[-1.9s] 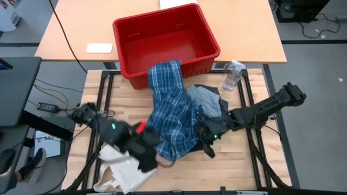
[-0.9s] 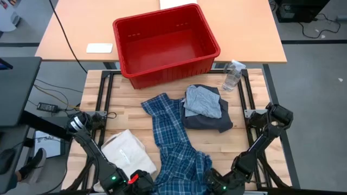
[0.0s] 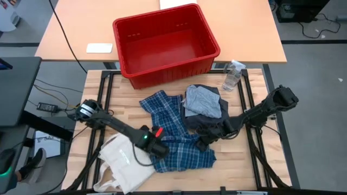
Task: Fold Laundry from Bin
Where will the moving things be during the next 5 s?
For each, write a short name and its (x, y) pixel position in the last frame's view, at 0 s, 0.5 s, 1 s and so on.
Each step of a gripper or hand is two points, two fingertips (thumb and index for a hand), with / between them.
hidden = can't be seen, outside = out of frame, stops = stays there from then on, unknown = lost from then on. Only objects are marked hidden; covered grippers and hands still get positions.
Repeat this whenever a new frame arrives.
robot's left gripper: (157, 140)/(157, 141) (148, 134)/(154, 140) (145, 119)/(152, 124) (148, 104)/(156, 104) (154, 96)/(162, 95) (158, 98)/(165, 97) (167, 97)/(174, 97) (166, 103)/(172, 103) (168, 104)/(168, 104) (167, 100)/(167, 100) (170, 102)/(170, 102)
robot's right gripper: (198, 144)/(198, 143) (196, 147)/(199, 142) (205, 131)/(211, 128) (202, 128)/(207, 125) (198, 120)/(203, 119) (197, 119)/(202, 118) (198, 121)/(203, 120) (198, 124)/(203, 123) (199, 125)/(203, 124) (198, 124)/(201, 123) (198, 124)/(199, 124)

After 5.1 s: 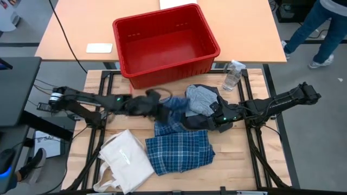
blue plaid pants: (178, 141) (178, 160) (179, 159) (180, 158) (180, 157) (181, 156) (182, 154) (184, 152) (186, 152) (187, 152) (197, 143)
robot's left gripper: (172, 108)/(172, 108) (176, 162)/(176, 162) (173, 174)/(173, 174) (171, 170)/(172, 172) (159, 161)/(162, 168) (147, 159)/(153, 166) (153, 152)/(161, 159) (161, 146)/(168, 153) (168, 149)/(171, 153) (177, 150)/(177, 150) (187, 144)/(187, 144)
robot's right gripper: (198, 125)/(199, 124) (198, 130)/(198, 130) (194, 148)/(194, 148) (174, 160)/(174, 159) (180, 157)/(180, 157) (195, 151)/(199, 147) (200, 154)/(209, 147) (192, 152)/(199, 148) (190, 155)/(194, 153) (192, 154)/(192, 154) (201, 147)/(201, 147)

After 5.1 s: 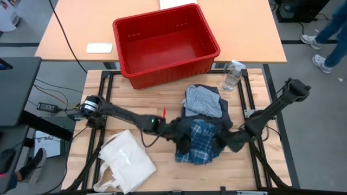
blue plaid pants: (198, 141) (210, 101) (211, 101) (211, 99) (212, 101) (211, 103) (208, 106) (207, 107) (206, 106) (205, 105) (205, 103)
robot's left gripper: (190, 140)/(190, 140) (194, 96)/(195, 96) (193, 99)/(194, 100) (193, 95)/(194, 96) (195, 98)/(196, 99) (191, 91)/(195, 97) (196, 81)/(200, 88) (197, 77)/(199, 83) (178, 46)/(182, 52) (156, 26)/(160, 30) (158, 27)/(162, 31)
robot's right gripper: (204, 144)/(204, 144) (223, 108)/(223, 108) (223, 106)/(226, 106) (234, 91)/(237, 92) (209, 90)/(212, 89) (203, 101)/(203, 101) (202, 109)/(202, 109) (203, 106)/(204, 102) (201, 109)/(202, 104) (196, 107)/(197, 103) (201, 81)/(205, 77)

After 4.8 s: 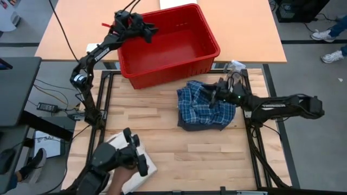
hand on the left: (138, 168)/(129, 157) (149, 163)/(139, 152) outside outside outside outside outside outside outside outside outside
robot's left gripper: (155, 26)/(159, 30) (163, 32)/(166, 35) (161, 63)/(164, 66) (157, 70)/(158, 75) (156, 66)/(158, 71) (156, 43)/(161, 47) (181, 62)/(185, 67) (179, 96)/(187, 102) (180, 109)/(189, 112) (185, 111)/(191, 113) (184, 112)/(191, 115)
robot's right gripper: (199, 89)/(201, 85) (213, 56)/(218, 53) (241, 26)/(248, 26) (234, 27)/(240, 27) (221, 35)/(226, 34) (215, 51)/(218, 49) (216, 77)/(218, 77) (229, 99)/(232, 98) (224, 109)/(228, 107) (216, 107)/(222, 107) (210, 109)/(215, 109)

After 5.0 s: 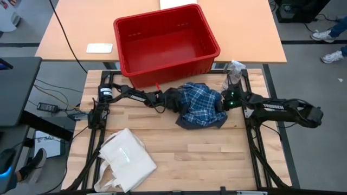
blue plaid pants: (201, 104) (200, 103) (198, 98) (189, 65) (182, 29) (171, 31) (166, 40) (163, 45) (162, 45) (162, 45) (162, 40)
dark gray garment: (201, 109) (201, 108) (200, 106) (191, 75) (180, 45) (169, 44) (161, 49) (158, 53) (158, 53) (158, 53) (158, 47)
hand on the left: outside outside outside outside outside (145, 171)/(133, 159) (136, 179)/(124, 165) (122, 190)/(110, 179) outside outside outside
hand on the right: outside outside outside outside outside (191, 164)/(202, 152) (194, 165)/(207, 152) (207, 174)/(219, 161) (239, 192)/(247, 183) outside outside
robot's left gripper: (184, 112)/(191, 115) (191, 114)/(193, 115) (190, 107)/(192, 108) (184, 80)/(186, 81) (172, 26)/(174, 27) (163, 24)/(165, 24) (146, 50)/(151, 50) (140, 47)/(146, 48) (140, 55)/(145, 60) (158, 90)/(159, 92) (153, 80)/(153, 80)
robot's right gripper: (210, 109)/(215, 109) (207, 106)/(209, 105) (204, 102)/(204, 101) (193, 77)/(194, 76) (186, 33)/(187, 33) (176, 25)/(178, 25) (176, 39)/(184, 38) (183, 37)/(190, 36) (198, 42)/(203, 39) (196, 76)/(196, 76) (191, 70)/(191, 70)

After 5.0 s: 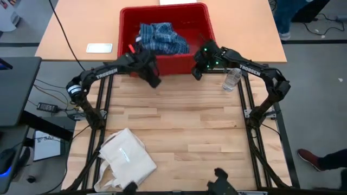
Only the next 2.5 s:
blue plaid pants: (162, 40) (166, 27) stops
dark gray garment: (158, 47) (161, 34) stops
red plastic bin: (166, 40) (169, 26) stops
hand on the left: outside (138, 189)/(128, 181) outside outside outside (12, 164)/(12, 157)
hand on the right: outside (222, 180)/(229, 171) (219, 189)/(228, 179) outside outside outside
robot's left gripper: (153, 80)/(153, 80) (155, 56)/(155, 57) (156, 57)/(156, 58) (163, 66)/(163, 67) (183, 100)/(183, 100) (177, 114)/(177, 114)
robot's right gripper: (191, 70)/(191, 70) (200, 47)/(200, 47) (191, 54)/(191, 54) (187, 64)/(187, 64) (204, 92)/(204, 91) (206, 110)/(206, 109)

